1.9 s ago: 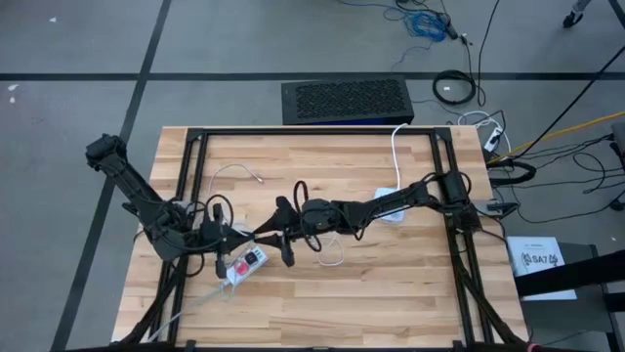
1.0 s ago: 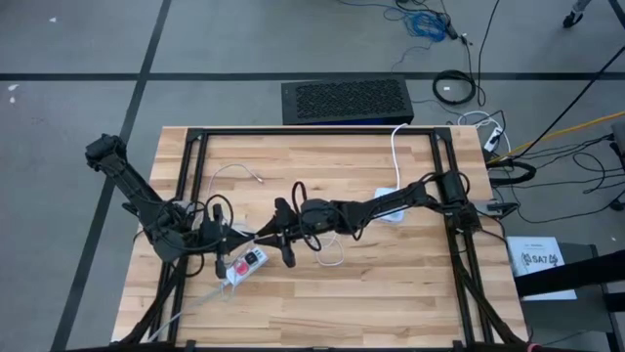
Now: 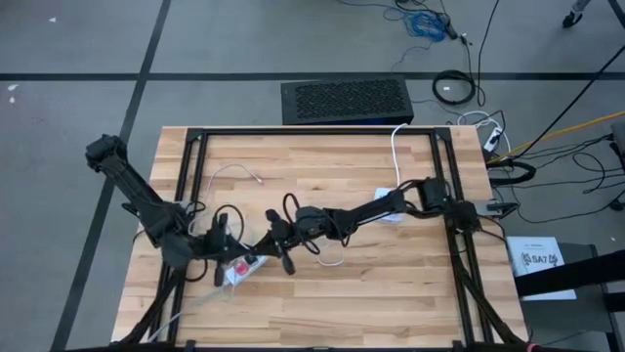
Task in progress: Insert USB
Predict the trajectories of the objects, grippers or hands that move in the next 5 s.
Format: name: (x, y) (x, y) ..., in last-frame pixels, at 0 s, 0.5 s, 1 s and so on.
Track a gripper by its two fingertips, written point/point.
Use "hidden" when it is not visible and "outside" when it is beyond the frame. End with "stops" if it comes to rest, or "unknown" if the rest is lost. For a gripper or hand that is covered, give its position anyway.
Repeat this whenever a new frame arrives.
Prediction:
robot's left gripper: (255, 249)/(255, 249) (254, 258)/(254, 258) (252, 254)/(252, 255) (253, 257)/(253, 257) (253, 258)/(253, 259) (253, 260)/(253, 261) (252, 267)/(252, 273) (242, 277)/(240, 288) (233, 267)/(233, 277) (239, 263)/(238, 272) (254, 255)/(253, 266)
robot's right gripper: (251, 252)/(251, 252) (246, 259)/(246, 259) (250, 254)/(250, 254) (252, 256)/(252, 256) (254, 255)/(254, 255) (254, 255)/(254, 255) (253, 253)/(253, 253) (254, 253)/(254, 253) (254, 255)/(254, 254) (273, 253)/(273, 253) (308, 256)/(308, 256)

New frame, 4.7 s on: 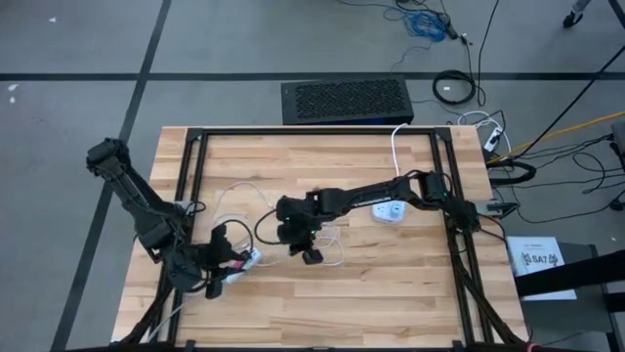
robot's left gripper: (245, 261)/(244, 270) (254, 249)/(254, 259) (256, 244)/(256, 254) (256, 241)/(257, 251) (260, 249)/(259, 259) (249, 263)/(246, 275) (255, 266)/(252, 278) (267, 251)/(264, 262) (277, 251)/(275, 262) (279, 248)/(276, 259) (280, 246)/(280, 247)
robot's right gripper: (290, 255)/(290, 255) (311, 250)/(311, 249) (312, 259)/(307, 250) (309, 260)/(307, 257) (300, 253)/(300, 253) (284, 229)/(284, 229) (278, 236)/(278, 236) (276, 253)/(276, 253) stops

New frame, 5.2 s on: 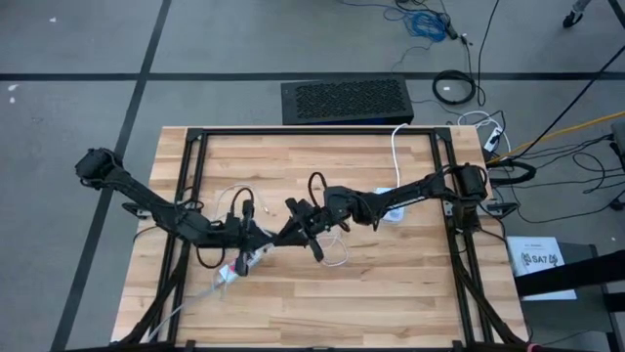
white USB cable: (238, 225) (240, 220) (240, 218) (239, 217) (239, 217) (239, 219) (239, 219) (238, 218) (237, 217) (239, 210) (240, 202)
robot's left gripper: (281, 238)/(281, 238) (276, 214)/(276, 215) (275, 208)/(275, 209) (278, 207)/(278, 208) (278, 207)/(279, 208) (280, 218)/(282, 226) (268, 233)/(269, 245) (247, 263)/(247, 267) (213, 287)/(213, 287) (215, 275)/(215, 275) (228, 261)/(228, 261)
robot's right gripper: (274, 246)/(273, 245) (282, 232)/(280, 224) (283, 218)/(286, 209) (273, 216)/(277, 208) (273, 210)/(273, 210) (271, 225)/(271, 225) (269, 227)/(269, 227) (274, 213)/(274, 213) (279, 211)/(279, 211) (284, 202)/(284, 202) (278, 217)/(278, 217)

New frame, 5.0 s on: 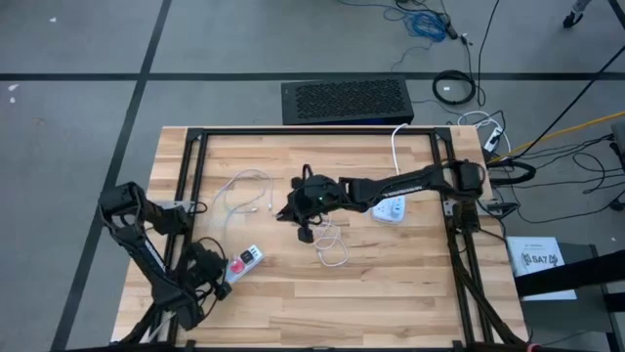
white power strip with red and black sockets: (241, 264) (253, 268) (260, 270) stops
robot's left gripper: (228, 261)/(228, 261) (247, 256)/(247, 256) (259, 257)/(259, 257) stops
robot's right gripper: (278, 217)/(278, 217) (264, 245)/(264, 245) (267, 263)/(267, 263) (266, 265)/(266, 265) (262, 268)/(262, 268) (262, 265)/(262, 265) (263, 264)/(263, 264) (264, 262)/(264, 262) (264, 261)/(264, 261) (264, 261)/(264, 261) (263, 266)/(263, 266)

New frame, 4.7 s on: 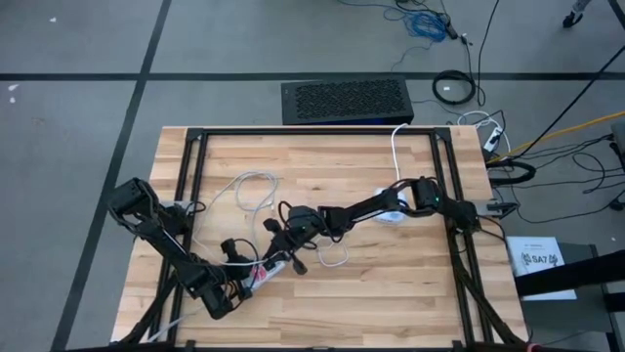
robot's right gripper: (263, 265)/(263, 265) (265, 266)/(265, 266) (266, 264)/(266, 264) (267, 264)/(267, 264) (268, 266)/(268, 266) (268, 262)/(268, 262) (267, 264)/(267, 264) (270, 266)/(270, 266) (269, 257)/(269, 257) (269, 254)/(268, 254) (270, 255)/(269, 248)

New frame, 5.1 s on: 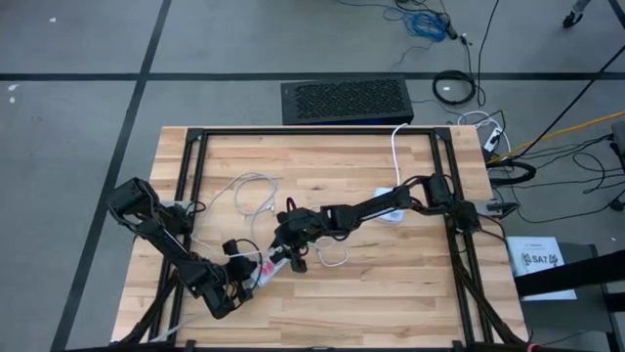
white USB cable: (240, 210) (241, 211) (241, 212) (241, 214) (241, 216) (241, 216) (241, 217) (245, 218) (249, 217) (252, 219) (254, 218)
white power strip with red and black sockets: (269, 269) (269, 272) (268, 274) (270, 277) (270, 279) (270, 279) (270, 280) (265, 284) (263, 291) stops
robot's left gripper: (260, 264)/(260, 264) (260, 265)/(260, 265) (261, 266)/(261, 266) (262, 270)/(262, 270) (263, 271)/(263, 271) (263, 271)/(263, 271) (264, 271)/(264, 271) (263, 270)/(263, 275) (263, 271)/(265, 282) (260, 257)/(263, 267) (259, 238)/(264, 247)
robot's right gripper: (270, 255)/(269, 249) (273, 256)/(271, 248) (278, 253)/(276, 246) (278, 256)/(274, 251) (274, 265)/(271, 260) (278, 276)/(274, 271) (271, 271)/(271, 270) (264, 266)/(264, 266) (252, 233)/(252, 233) (275, 206)/(275, 206) (290, 213)/(290, 213)

